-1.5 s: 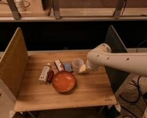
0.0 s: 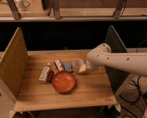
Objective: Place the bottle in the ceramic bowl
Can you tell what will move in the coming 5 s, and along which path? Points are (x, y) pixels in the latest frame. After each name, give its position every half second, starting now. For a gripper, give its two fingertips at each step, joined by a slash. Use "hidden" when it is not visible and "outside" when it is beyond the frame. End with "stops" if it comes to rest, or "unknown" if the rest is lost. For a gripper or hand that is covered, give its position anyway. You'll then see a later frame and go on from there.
robot's right gripper: (81, 72)/(97, 71) (81, 72)/(97, 71) (80, 71)/(96, 70) (62, 68)/(76, 62) (53, 71)/(67, 64) (53, 72)/(67, 64) (45, 71)/(59, 63) (41, 68)/(56, 65) (41, 69)/(56, 65) (39, 73)/(53, 69) (39, 77)/(53, 72)

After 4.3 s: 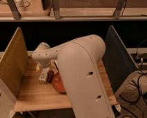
white labeled bottle: (45, 74) (45, 74) (45, 74) (45, 73) (46, 70) (49, 65) (55, 66) (60, 70) (62, 72) (64, 75) (64, 75)
robot's right gripper: (39, 72)/(54, 68) (40, 76)/(54, 71) (38, 78)/(51, 72) (41, 76)/(48, 74) (45, 73)/(45, 73) (48, 64)/(49, 64) (53, 65)/(54, 65) (63, 69)/(63, 69) (64, 74)/(66, 73) stops

